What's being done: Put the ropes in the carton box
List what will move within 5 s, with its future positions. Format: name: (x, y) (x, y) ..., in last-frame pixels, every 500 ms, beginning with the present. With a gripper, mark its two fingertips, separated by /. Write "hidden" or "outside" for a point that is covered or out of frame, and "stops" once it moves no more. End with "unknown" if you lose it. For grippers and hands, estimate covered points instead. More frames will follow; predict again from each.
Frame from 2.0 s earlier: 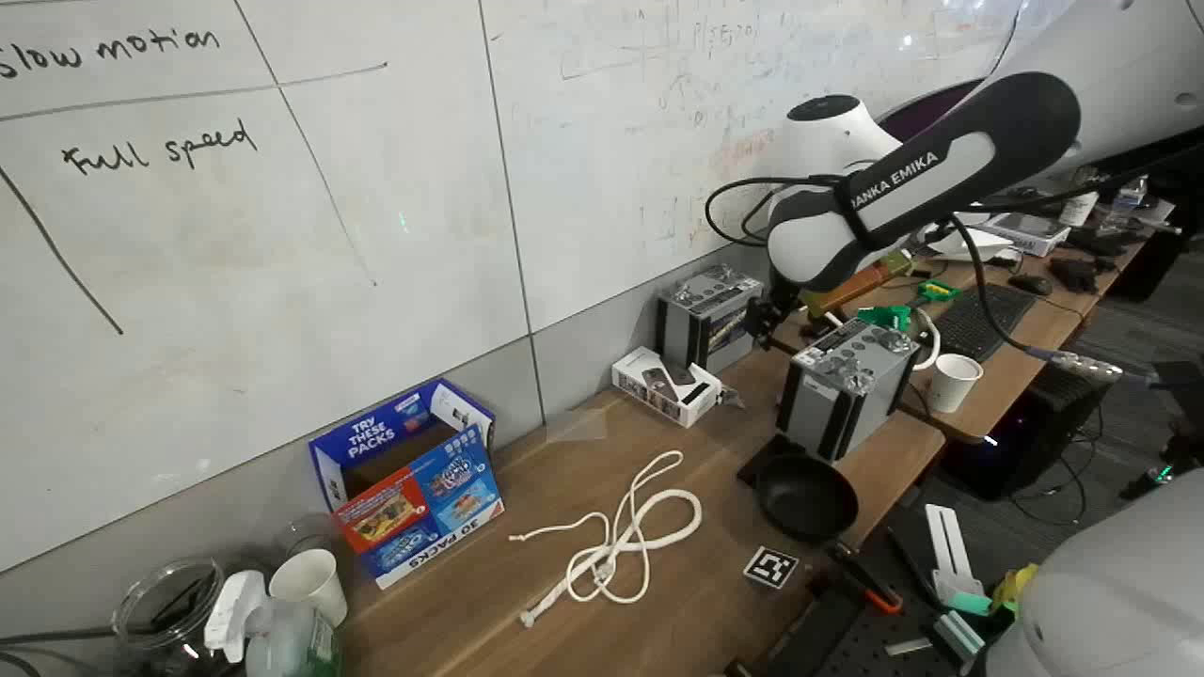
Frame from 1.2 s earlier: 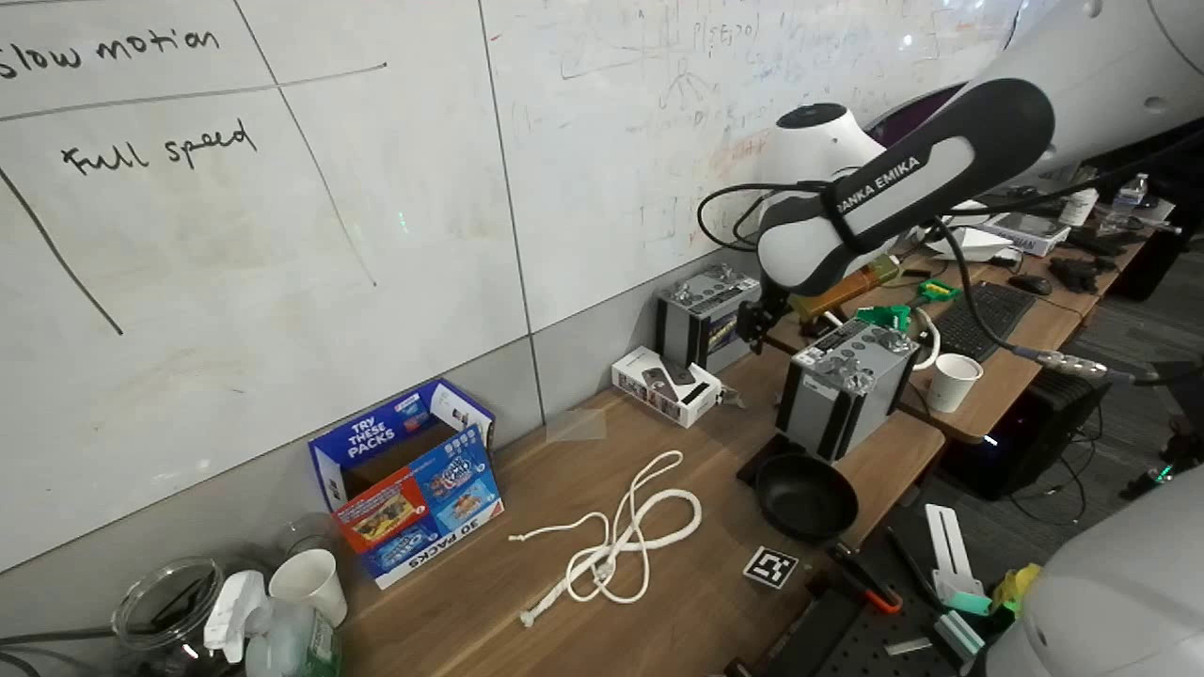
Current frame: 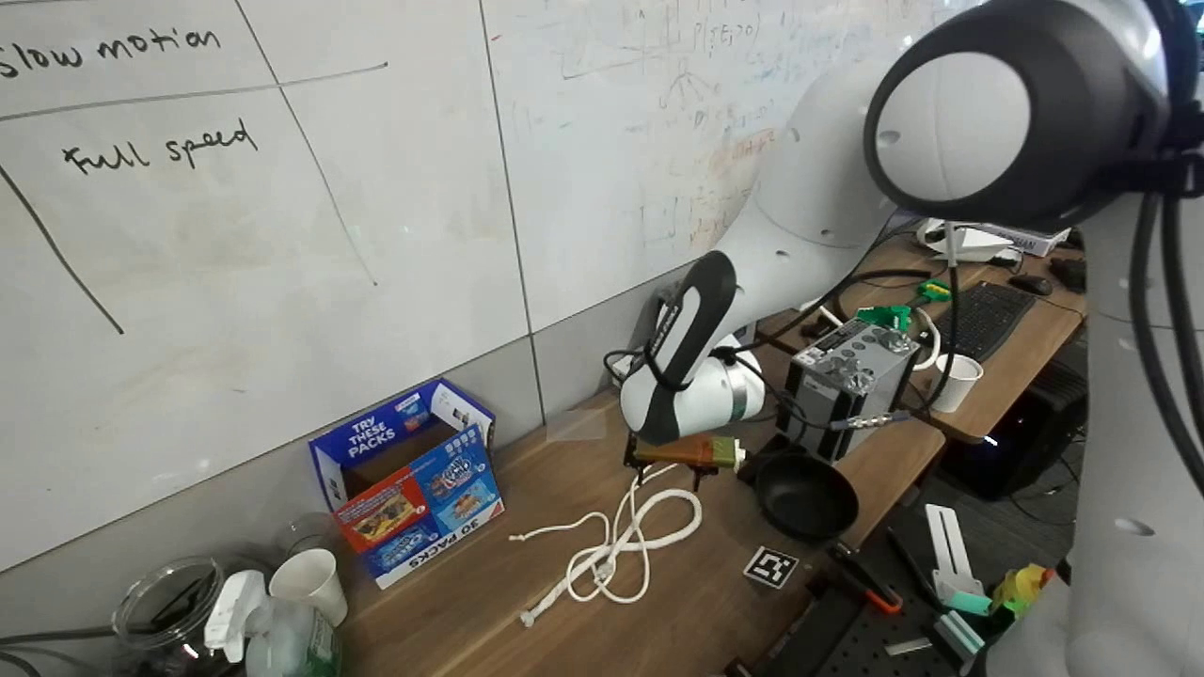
thin white rope: (606, 545) (606, 545) (606, 545) (606, 545) (606, 545) (606, 545) (606, 545) (606, 545) (605, 543) (602, 539) (571, 488)
thick white rope: (623, 547) (623, 547) (623, 547) (623, 547) (623, 547) (623, 547) (623, 547) (623, 547) (621, 545) (616, 541) (580, 509)
gripper: (694, 484)/(643, 480) (668, 514)/(619, 512) (656, 522)/(608, 522) (656, 523)/(609, 524) (657, 524)/(610, 525) (660, 520)/(614, 521) (662, 522)/(616, 522) (663, 524)/(617, 525) (645, 523)/(622, 523) (631, 514)/(626, 514) (581, 447)/(576, 447)

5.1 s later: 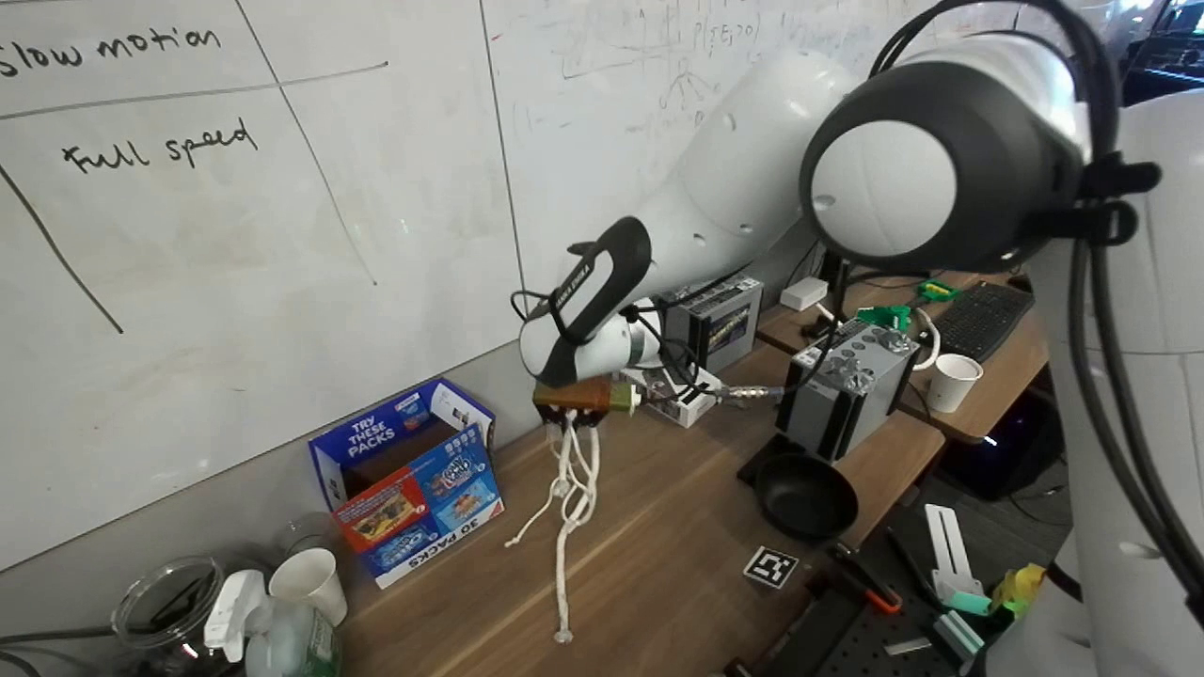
thin white rope: (566, 480) (487, 425) (423, 455) (366, 490) (379, 504) (391, 518) (403, 531) (404, 534) stops
thick white rope: (574, 504) (516, 423) (467, 409) (423, 402) (439, 418) (456, 434) (471, 448) (477, 449) (481, 445) (485, 439) (487, 433)
gripper: (571, 436)/(567, 436) (480, 351)/(474, 350) (379, 338)/(372, 335) (329, 374)/(322, 372) (361, 407)/(355, 405) (391, 402)/(385, 400) (418, 428)/(413, 426) (427, 440)/(418, 437) (445, 424)/(408, 412) (448, 390)/(398, 378) (468, 370)/(417, 359)

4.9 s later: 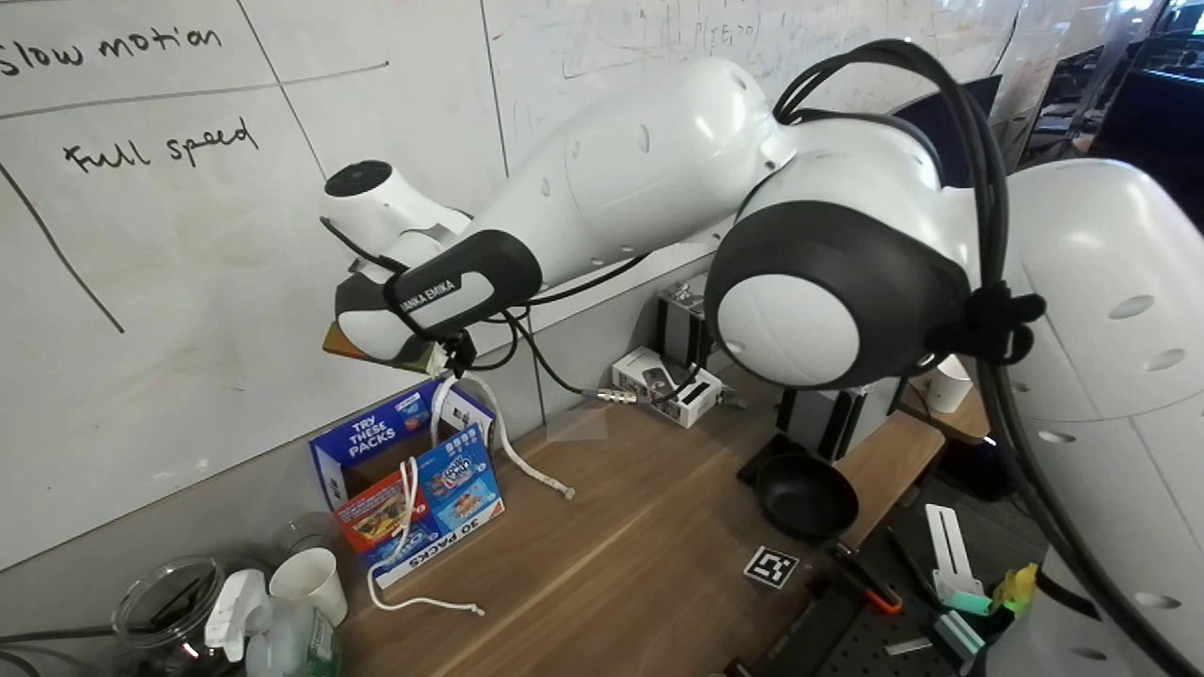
gripper: (459, 371)/(407, 361) (497, 392)/(446, 384) (494, 437)/(432, 436) (495, 537)/(422, 550) (480, 577)/(412, 597) (448, 568)/(383, 585) (434, 541)/(373, 560) (433, 523)/(376, 544) (432, 515)/(376, 537) (425, 518)/(391, 532) (415, 523)/(410, 525)

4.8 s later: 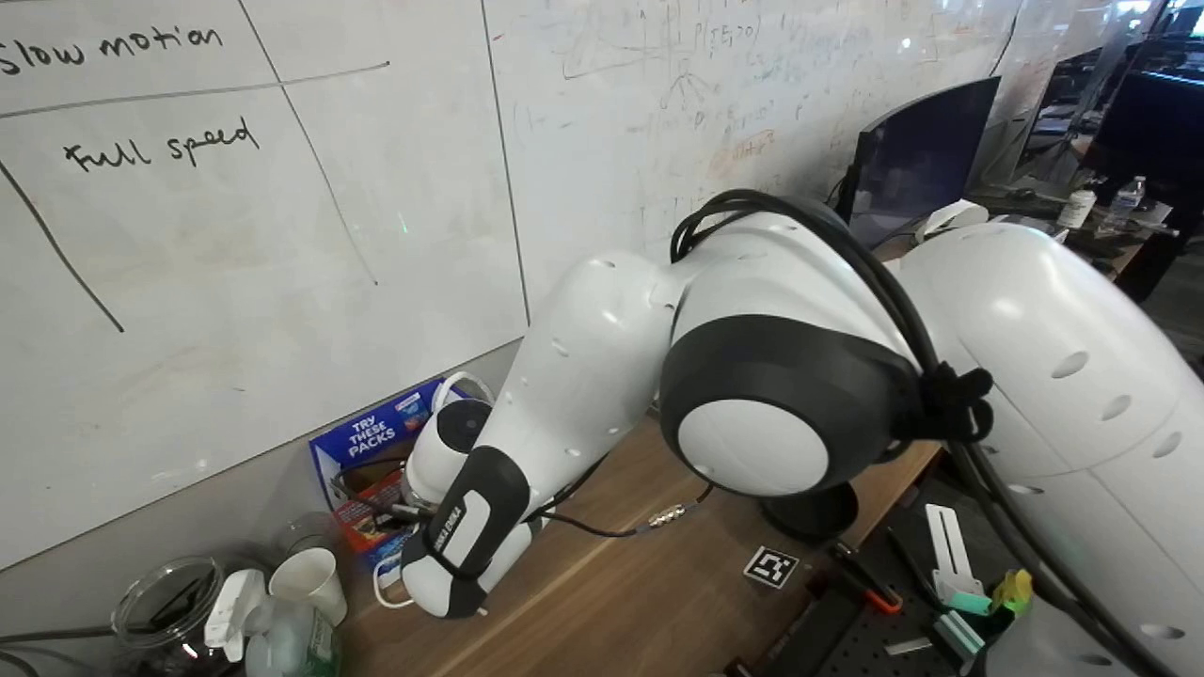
thin white rope: (406, 545) (415, 534) (424, 523) (433, 505) (433, 477) (405, 440) (394, 423) (387, 411) (406, 427) (419, 453) (424, 474)
thick white rope: (487, 433) (487, 438) (487, 443) (488, 452) (491, 463) stops
blue carton box: (408, 480) (403, 494) (398, 509) (397, 525) (412, 543) stops
gripper: (417, 521)/(403, 527) (420, 502)/(414, 504) (404, 450)/(398, 452) (408, 416)/(401, 417) (395, 392)/(388, 392) (353, 338)/(347, 336) (328, 267)/(321, 264) (339, 300)/(331, 297) (380, 352)/(372, 351) (409, 386)/(402, 386) (408, 434)/(400, 435)

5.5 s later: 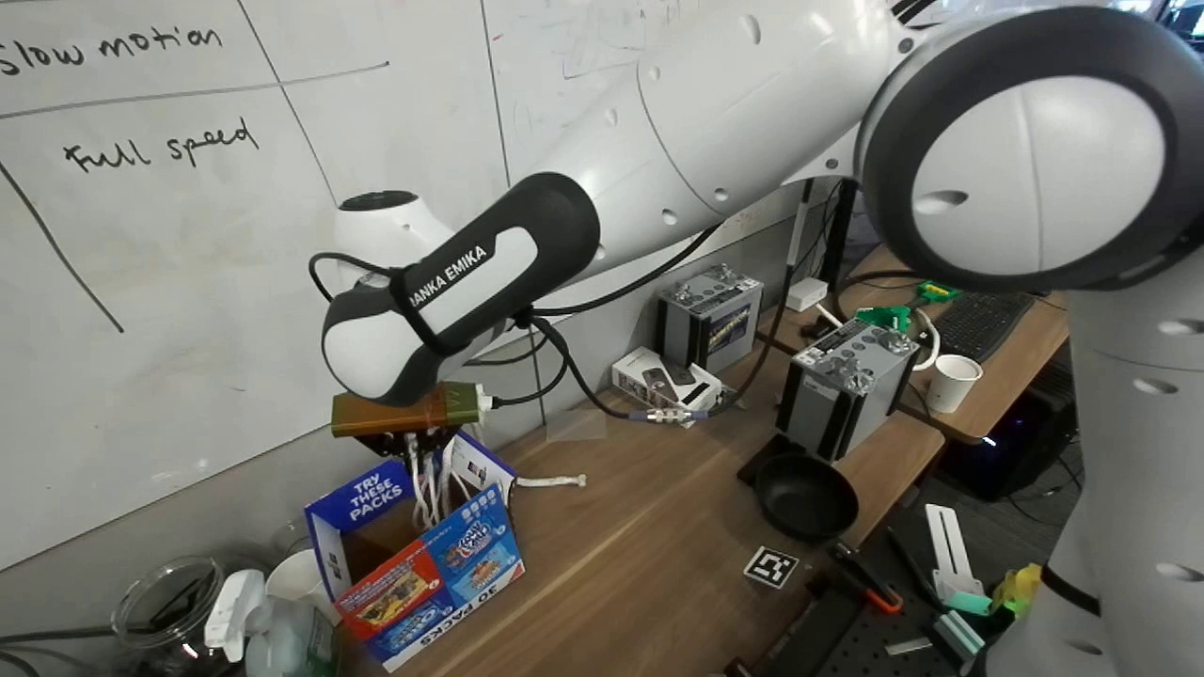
thin white rope: (427, 493) (425, 545) hidden hidden hidden hidden hidden hidden hidden hidden hidden
gripper: (420, 467)/(413, 468) (451, 460)/(408, 468) (468, 420)/(409, 420) (482, 416)/(434, 404) (487, 420)/(442, 408) (478, 422)/(429, 414) (485, 423)/(434, 421) (492, 426)/(442, 427) (492, 423)/(445, 426) (480, 426)/(461, 428) (472, 425)/(466, 425)

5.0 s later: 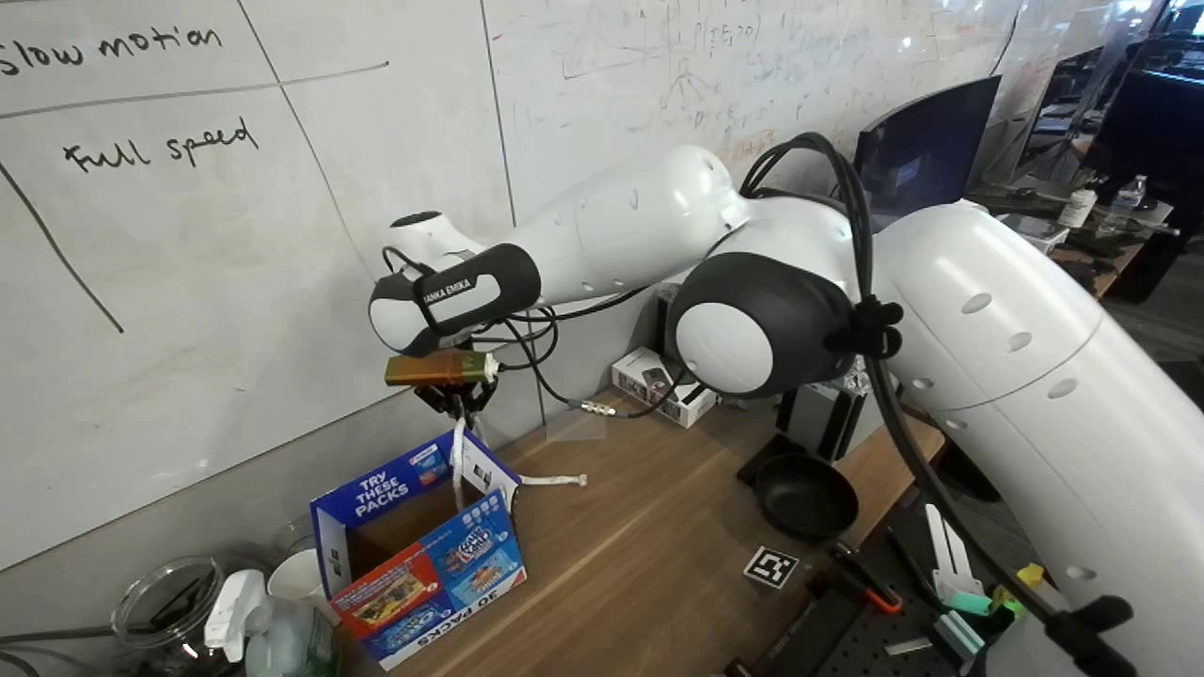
thick white rope: (495, 463) (459, 440) (401, 404) (386, 406) (380, 412) (367, 404) (364, 401) (382, 417) (396, 444) (389, 460) (382, 476)
gripper: (472, 425)/(466, 425) (445, 395)/(438, 395) (393, 345)/(385, 345) (363, 336)/(354, 337) (373, 350)/(364, 352) (345, 329)/(334, 331) (330, 312)/(318, 313) (364, 331)/(354, 332) (381, 368)/(371, 369) (374, 392)/(365, 392) (374, 398)/(365, 398)

